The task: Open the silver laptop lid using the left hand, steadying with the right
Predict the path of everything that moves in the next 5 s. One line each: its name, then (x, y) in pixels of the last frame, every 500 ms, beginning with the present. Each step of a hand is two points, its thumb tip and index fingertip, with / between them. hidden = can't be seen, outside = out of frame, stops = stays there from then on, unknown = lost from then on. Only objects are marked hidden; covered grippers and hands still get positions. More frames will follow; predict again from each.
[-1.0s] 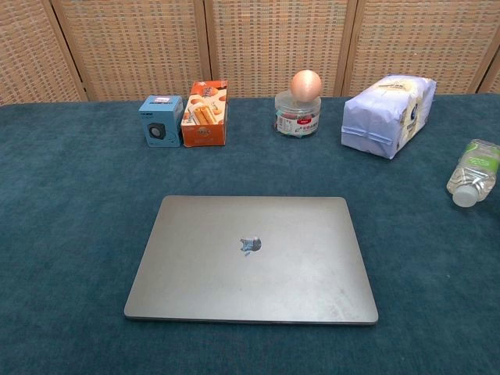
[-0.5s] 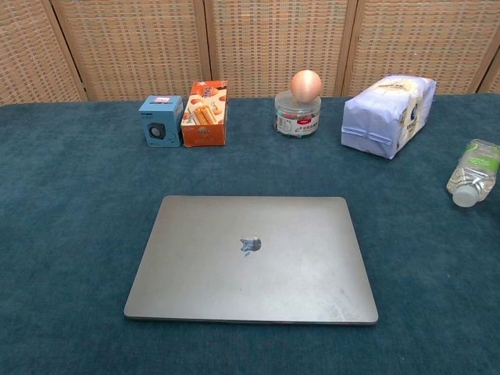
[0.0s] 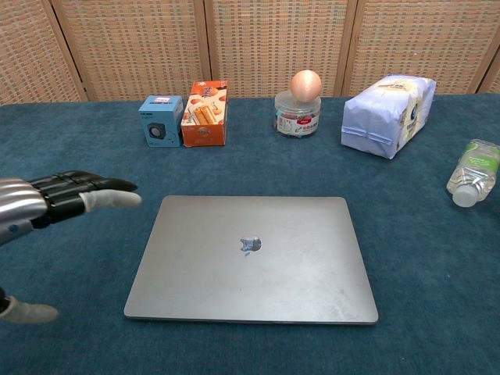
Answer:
silver laptop: (252, 259) (252, 259) (252, 259) (252, 259) (252, 259) (253, 256) (257, 241) (262, 224) (265, 210) (265, 199) (264, 207)
left robot hand: (55, 313)/(139, 201) (167, 334)/(256, 235) (209, 331)/(296, 242) (236, 336)/(324, 249) (246, 332)/(329, 249) (255, 322)/(329, 249) (261, 283)/(327, 223) (269, 226)/(330, 164) (273, 176)/(329, 112) (267, 151)/(318, 91) (266, 158)/(320, 95)

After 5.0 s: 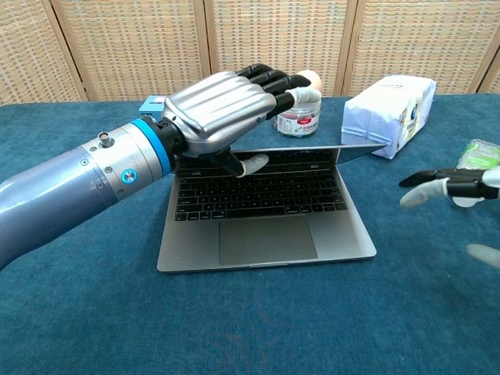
silver laptop: (264, 207) (262, 205) (262, 206) (262, 204) (260, 187) (259, 167) (257, 162) stops
left robot hand: (266, 158)/(320, 95) (261, 156)/(312, 95) (259, 158)/(311, 98) (257, 154)/(306, 95) (252, 130)/(298, 71) (250, 101)/(288, 42) (247, 88)/(283, 30) (245, 81)/(277, 25) (236, 77)/(267, 22) (237, 78)/(271, 15) (234, 63)/(264, 0)
right robot hand: (469, 249)/(402, 203) (409, 256)/(353, 238) (371, 251)/(322, 240) (362, 266)/(318, 258) (359, 275)/(313, 267) (352, 274)/(307, 268) (353, 273)/(307, 268) (355, 273)/(308, 267) (356, 271)/(310, 265) (358, 269)/(312, 263) (370, 233)/(320, 223)

